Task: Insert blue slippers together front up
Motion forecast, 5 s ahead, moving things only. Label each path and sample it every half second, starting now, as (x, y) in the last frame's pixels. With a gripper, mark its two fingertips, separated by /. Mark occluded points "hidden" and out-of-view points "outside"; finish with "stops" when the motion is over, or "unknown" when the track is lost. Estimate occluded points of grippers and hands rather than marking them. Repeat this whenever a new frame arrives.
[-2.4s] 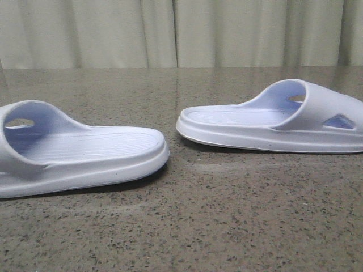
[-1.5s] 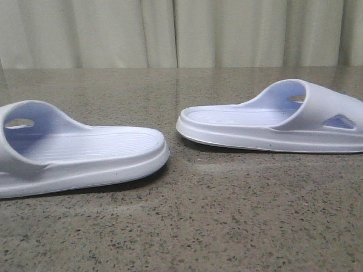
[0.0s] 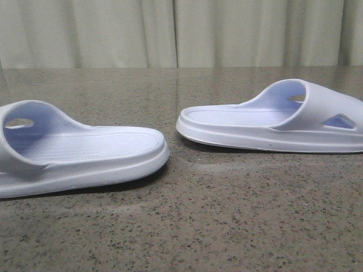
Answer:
pale blue slipper: (69, 152) (69, 152) (69, 152) (69, 152) (69, 152) (69, 152) (69, 152) (75, 150) (77, 142) (80, 126) (86, 75)

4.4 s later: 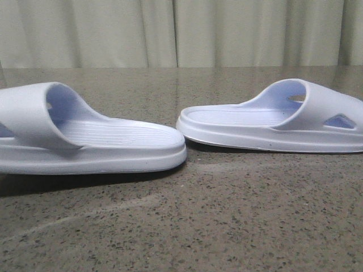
pale blue slipper: (78, 136) (85, 86) (92, 35) (92, 37) (93, 39) (94, 39) (98, 37) (99, 37) (99, 36) (108, 19) (118, 3)
pale blue slipper: (282, 122) (282, 122) (282, 122) (281, 122) (281, 122) (279, 121) (276, 118) (289, 53) hidden hidden hidden

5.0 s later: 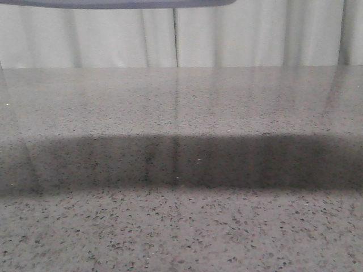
pale blue slipper: (118, 3) (136, 16) (147, 33) (178, 27) (196, 24) hidden hidden hidden hidden (147, 29) (120, 92)
pale blue slipper: hidden hidden hidden hidden hidden hidden hidden hidden hidden (269, 4) (227, 79)

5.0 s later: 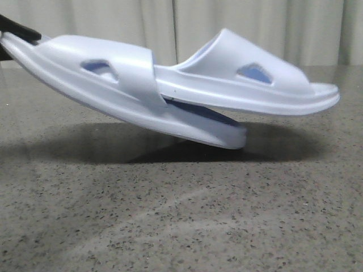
pale blue slipper: (120, 92) (128, 102) (126, 119) (127, 124) stops
pale blue slipper: (227, 79) (227, 80) (217, 94) (215, 96) (213, 96) stops
left gripper: (39, 37)/(25, 58) (48, 62)/(35, 80) (47, 53)/(29, 104) (21, 50)/(5, 109) outside outside outside outside outside outside outside

